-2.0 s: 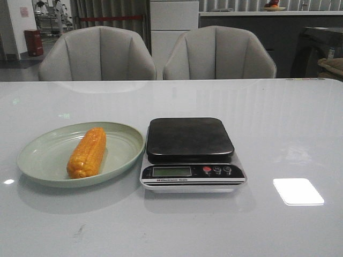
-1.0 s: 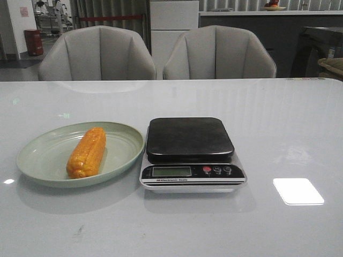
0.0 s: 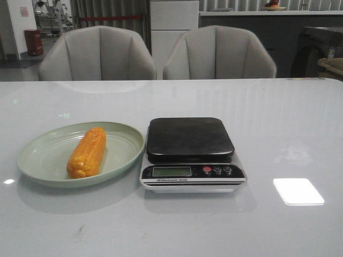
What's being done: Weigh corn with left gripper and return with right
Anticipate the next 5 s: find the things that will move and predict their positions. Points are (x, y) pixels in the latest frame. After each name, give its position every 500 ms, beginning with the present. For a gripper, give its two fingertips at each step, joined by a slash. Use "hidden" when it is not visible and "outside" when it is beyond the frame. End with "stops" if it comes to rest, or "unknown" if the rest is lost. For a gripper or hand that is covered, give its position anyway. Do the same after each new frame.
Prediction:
orange corn cob: (87, 153) (87, 153) (87, 153) (88, 153) (116, 135) (144, 117) (178, 116) (189, 129) stops
robot's left gripper: outside outside (8, 89)/(49, 87) (70, 140)/(107, 141) (81, 174)/(112, 175) (109, 143)/(126, 143) (181, 127)/(199, 125) (184, 146)/(215, 144) (159, 91)/(190, 87) (58, 44)/(90, 37) outside

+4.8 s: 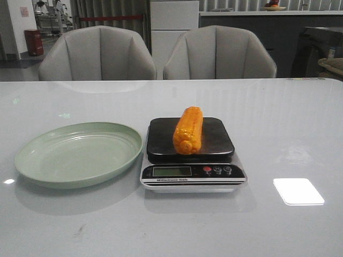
orange corn cob: (189, 131) (189, 131) (189, 131) (189, 131) (189, 131) (189, 131) (189, 131) (189, 130) (158, 137) (116, 147) (89, 153)
robot's right gripper: outside outside outside outside outside (322, 63)/outside (188, 95)/(231, 107) (170, 134)/(211, 136) (172, 149)/(200, 150) (78, 142)/(109, 146) (64, 157)/(105, 162)

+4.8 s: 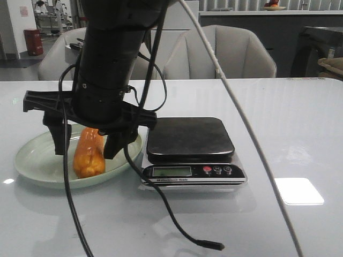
robot's right gripper: (65, 157)/(103, 162) (77, 104)/(121, 110) (152, 49)/(201, 52) (290, 43)/(338, 47) outside stops

